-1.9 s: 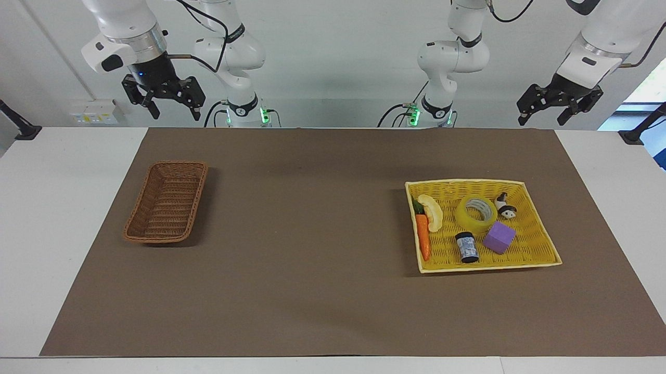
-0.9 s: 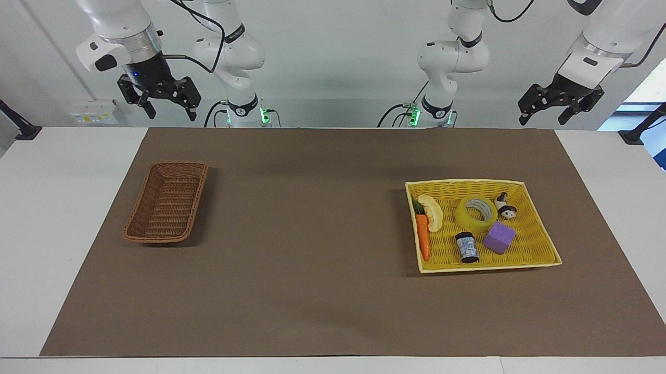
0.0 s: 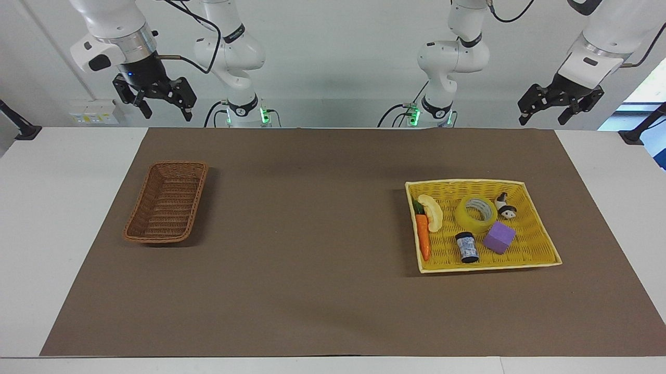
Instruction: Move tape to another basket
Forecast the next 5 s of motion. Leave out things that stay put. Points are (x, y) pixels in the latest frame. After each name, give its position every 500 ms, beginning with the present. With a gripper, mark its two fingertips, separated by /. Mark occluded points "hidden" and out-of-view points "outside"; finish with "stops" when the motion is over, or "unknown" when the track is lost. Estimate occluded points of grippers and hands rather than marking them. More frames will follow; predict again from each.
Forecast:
robot's left gripper: (524, 122)/(560, 122) (524, 122)/(560, 122) (525, 122)/(561, 121) (526, 132)/(560, 131) (514, 155)/(546, 153) (510, 166)/(541, 164) (500, 189)/(527, 184) (486, 205)/(511, 199) (480, 209)/(504, 203) (478, 212)/(493, 208) (473, 212)/(488, 209)

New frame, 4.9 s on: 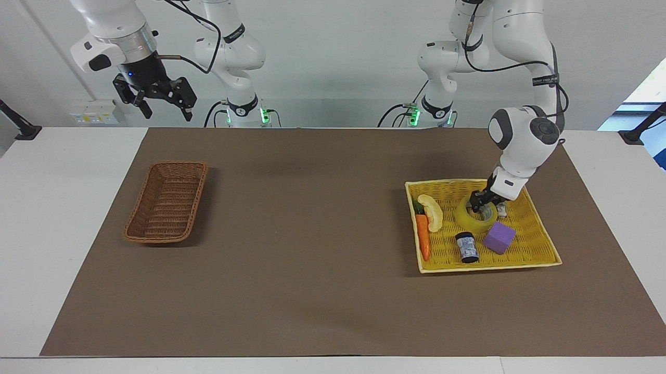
yellow tape roll: (476, 213) (470, 211) (473, 206) (486, 190) (484, 176) (452, 167) (408, 161) (375, 154) (355, 145) (338, 139) (331, 137)
robot's left gripper: (474, 212)/(490, 209) (475, 212)/(481, 211) (481, 208)/(487, 207) (495, 195)/(502, 194) (502, 174)/(509, 173) (461, 168)/(467, 167) (411, 162)/(418, 162) (387, 159)/(393, 160) (362, 149)/(368, 150) (344, 142)/(351, 144) (340, 142)/(346, 144)
robot's right gripper: (151, 115)/(188, 118) (153, 116)/(191, 118) (154, 117)/(191, 119) (156, 119)/(194, 121) (178, 130)/(215, 129) (240, 159)/(275, 154) (303, 167)/(335, 166) (304, 160)/(333, 159) (311, 145)/(341, 140) (306, 136)/(336, 130) (299, 136)/(329, 129)

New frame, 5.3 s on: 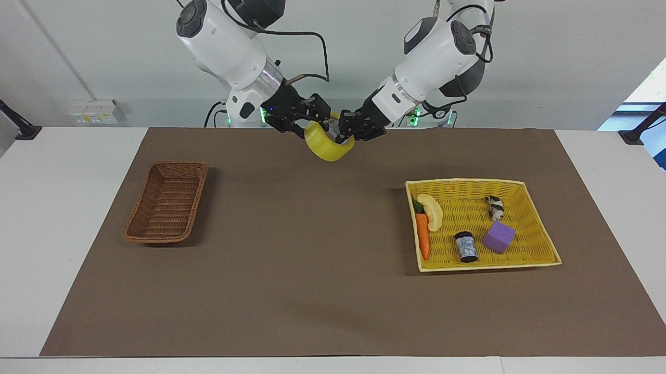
yellow tape roll: (329, 137) (326, 135) (312, 134) (251, 146) (194, 163) (165, 177) (166, 187) (167, 196) (165, 201) stops
robot's left gripper: (338, 142)/(344, 144) (334, 140)/(340, 142) (329, 133)/(352, 140) (334, 134)/(356, 138) (348, 142)/(370, 144) (396, 165)/(416, 162) (444, 176)/(466, 174) (498, 180)/(522, 177) (514, 166)/(546, 163) (526, 149)/(560, 145) (525, 149)/(560, 145)
robot's right gripper: (305, 135)/(328, 129) (311, 135)/(325, 131) (302, 139)/(304, 139) (245, 148)/(246, 148) (160, 164)/(162, 164) (159, 181)/(160, 181) (158, 192)/(160, 191) (160, 200)/(164, 199) (140, 201)/(163, 198) (120, 201)/(150, 197) (158, 178)/(191, 180)

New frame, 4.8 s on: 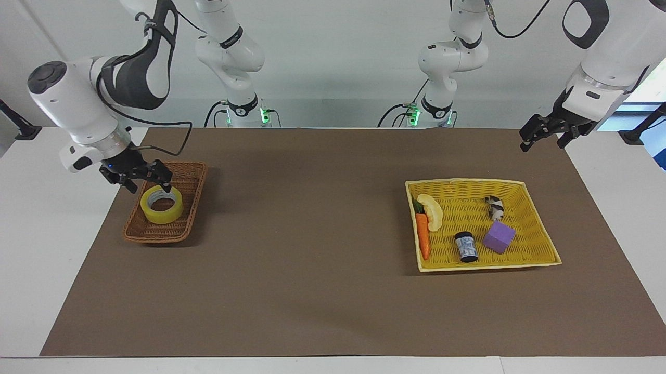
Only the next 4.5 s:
robot's right gripper: (136, 191)/(168, 190) (184, 167)/(215, 172) (211, 147)/(243, 153) (177, 102)/(211, 108) (138, 85)/(170, 93) (143, 92)/(178, 95) (139, 97)/(176, 99) stops

